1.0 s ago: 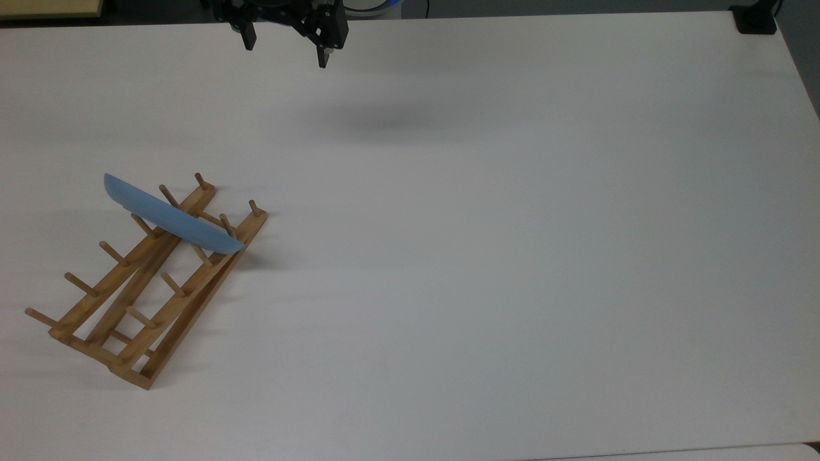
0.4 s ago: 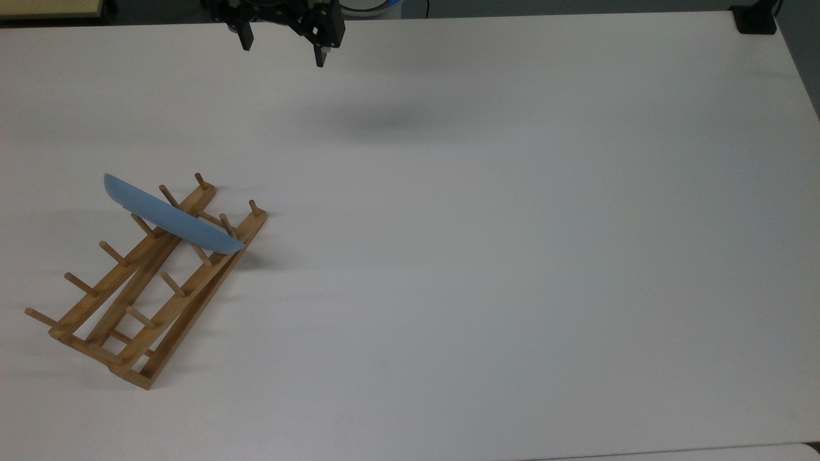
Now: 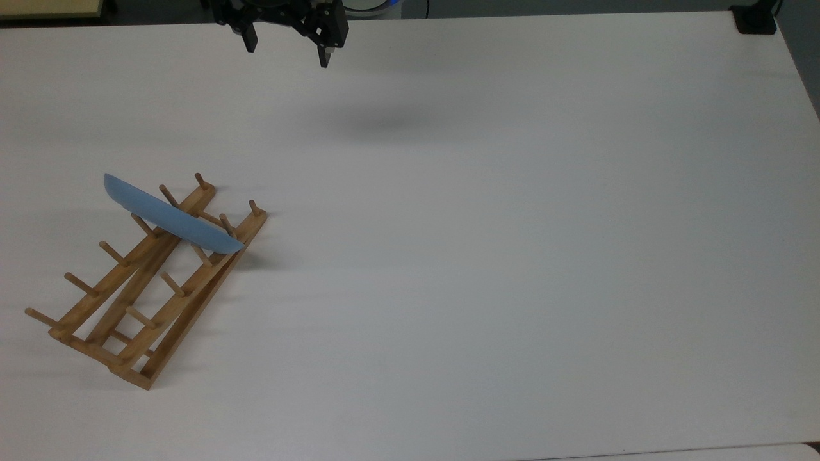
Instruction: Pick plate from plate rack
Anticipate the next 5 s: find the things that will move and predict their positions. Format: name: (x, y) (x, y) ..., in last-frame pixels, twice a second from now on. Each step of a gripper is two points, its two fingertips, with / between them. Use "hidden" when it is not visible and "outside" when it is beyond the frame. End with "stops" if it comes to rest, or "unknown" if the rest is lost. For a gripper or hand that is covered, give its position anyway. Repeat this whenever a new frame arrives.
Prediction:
blue plate: (173, 215) (173, 215) (173, 215) (173, 215) (173, 215) (172, 217) (168, 220) (153, 207) (171, 209) (338, 228) (450, 185)
gripper: (257, 51)/(323, 63) (228, 71)/(300, 77) (154, 94)/(227, 87) (93, 153)/(161, 153) (81, 199)/(135, 197) (89, 204)/(124, 200) (102, 204)/(112, 202) (81, 181)/(87, 181) (88, 165)/(95, 166) (251, 192)/(257, 193) (396, 162)/(400, 162)

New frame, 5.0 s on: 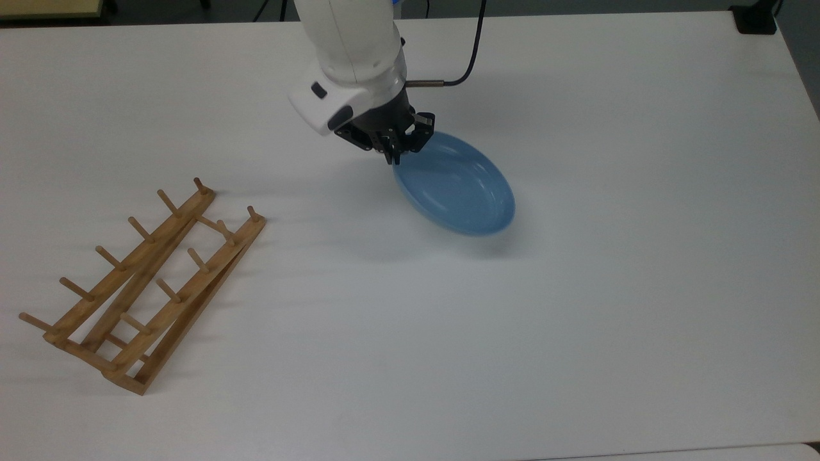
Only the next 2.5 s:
blue plate: (454, 183) (410, 133) (397, 145) stops
gripper: (396, 161)/(401, 161) (353, 133)/(357, 132) (342, 159)/(352, 157) (313, 160)/(357, 152) (278, 115)/(340, 114) (270, 58)/(337, 64)

